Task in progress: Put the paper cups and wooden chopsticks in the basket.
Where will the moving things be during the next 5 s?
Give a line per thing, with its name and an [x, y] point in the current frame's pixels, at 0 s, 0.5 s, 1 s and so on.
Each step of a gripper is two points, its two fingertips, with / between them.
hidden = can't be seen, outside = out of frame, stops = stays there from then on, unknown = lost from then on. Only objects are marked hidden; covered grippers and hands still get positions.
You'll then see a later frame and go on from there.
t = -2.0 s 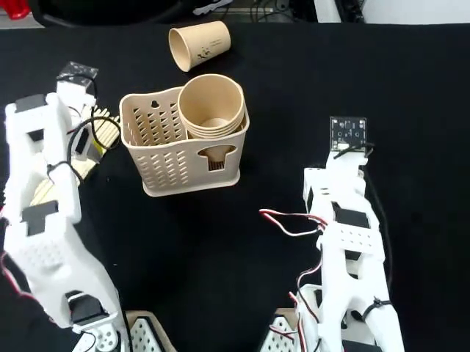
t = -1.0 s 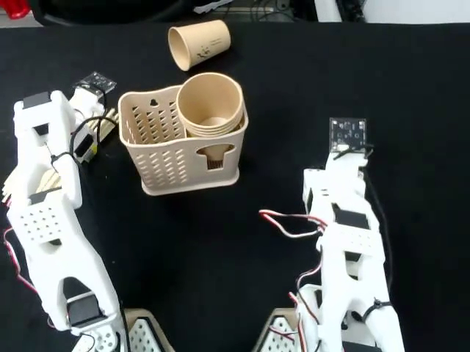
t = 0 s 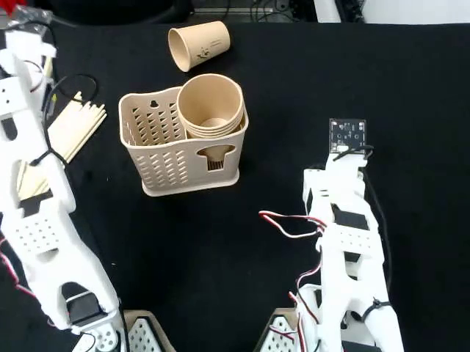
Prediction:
wooden chopstick: [33, 103] [37, 81] [40, 71] [40, 70] [20, 93] [15, 148] [37, 95] [116, 77] [151, 87] [147, 114] [145, 125]
wooden chopstick: [35, 103] [39, 81] [42, 71] [43, 70] [22, 93] [17, 147] [39, 94] [120, 76] [154, 114] [165, 118] [170, 120]
wooden chopstick: [40, 132] [62, 143] [78, 164] [97, 182] [101, 185] stops
left gripper: [33, 92]/[42, 94] [38, 75]/[48, 75] [39, 61]/[51, 60] [33, 47]/[44, 43] [6, 64]/[17, 60] [0, 124]/[10, 121] [23, 97]/[43, 86] [109, 72]/[122, 68] [120, 86]/[154, 83] [70, 95]/[99, 93] [59, 110]/[88, 108]

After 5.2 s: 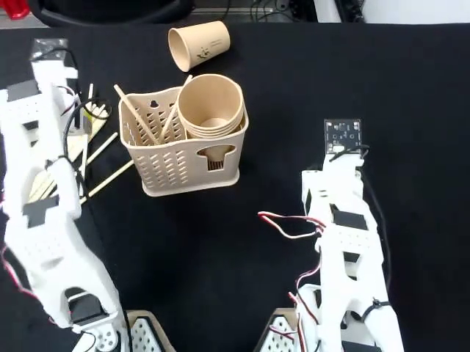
bunch of wooden chopsticks: [59, 153] [62, 154] [67, 157] [60, 139] [47, 103] [34, 79] [20, 76] [34, 70] [89, 60] [120, 52] [127, 53]
wooden chopstick: [101, 185] [103, 188] [107, 203] stops
left gripper: [65, 117]/[95, 116] [67, 133]/[95, 130] [69, 133]/[79, 132] [61, 114]/[70, 114] [43, 79]/[53, 77] [27, 58]/[35, 55] [10, 51]/[13, 48] [12, 36]/[19, 31] [52, 11]/[69, 7] [89, 0]/[104, 0] [102, 0]/[115, 0]

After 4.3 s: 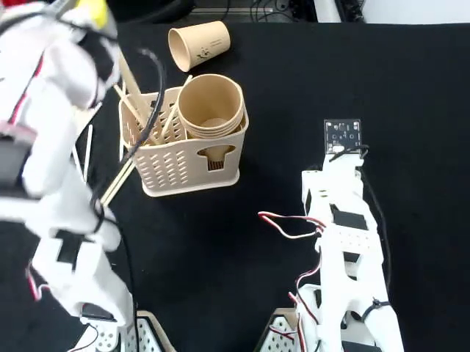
bunch of wooden chopsticks: [117, 51] [125, 53] [132, 54] [141, 79] [149, 114] [145, 123] stops
left gripper: [84, 0]/[99, 0] [97, 0]/[110, 0] [109, 0]/[122, 0] [109, 2]/[133, 1] [102, 4]/[141, 2] [85, 17]/[123, 16] [37, 80]/[68, 82] [19, 129]/[45, 134] [32, 135]/[51, 140] [40, 136]/[53, 140] [40, 131]/[50, 133]

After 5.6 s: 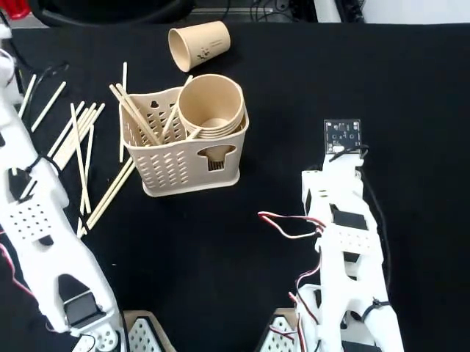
bunch of wooden chopsticks: [11, 106] [16, 77] [42, 73] [33, 66] [33, 57] [94, 61] [121, 60] [138, 117] [141, 123] stops
left gripper: [7, 92]/[17, 92] [13, 66]/[24, 65] [40, 65]/[53, 62] [19, 47]/[31, 43] [9, 41]/[21, 34] [74, 44]/[87, 38] [111, 51]/[121, 48] [111, 79]/[145, 73] [7, 104]/[37, 103] [23, 125]/[51, 129] [36, 138]/[60, 145]

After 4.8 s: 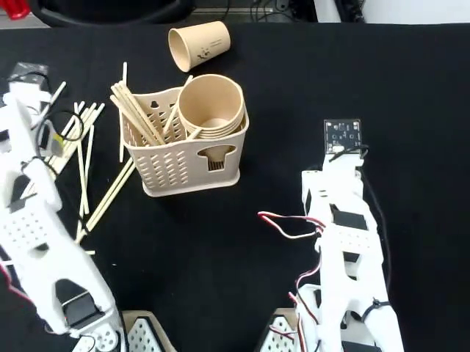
bunch of wooden chopsticks: [59, 157] [55, 154] [51, 151] [19, 136] [4, 126] [1, 98] [36, 83] [80, 69] [104, 77] [122, 95] [140, 123]
wooden chopstick: [51, 153] [51, 153] [50, 154] [42, 159] stops
left gripper: [33, 138]/[60, 145] [40, 139]/[60, 144] [47, 139]/[59, 143] [14, 116]/[24, 118] [1, 92]/[3, 93] [0, 67]/[0, 65] [27, 65]/[37, 62] [70, 60]/[84, 56] [96, 73]/[110, 70] [103, 92]/[121, 88] [60, 110]/[95, 103]

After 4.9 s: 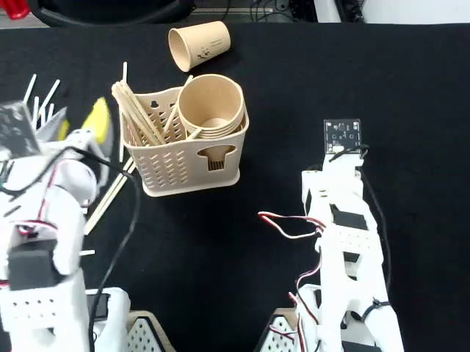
wooden chopstick: [40, 160] [40, 160] [40, 160] [40, 159] [35, 155] [28, 151] [10, 133] [10, 126] [16, 122] [47, 97] [77, 74]
left gripper: [66, 107]/[102, 98] [35, 123]/[68, 120] [21, 137]/[52, 138] [25, 142]/[52, 145] [26, 141]/[40, 143] [23, 136]/[32, 138] [4, 115]/[13, 115] [4, 110]/[14, 109] [10, 110]/[20, 109] [37, 86]/[47, 84] [65, 65]/[75, 63]

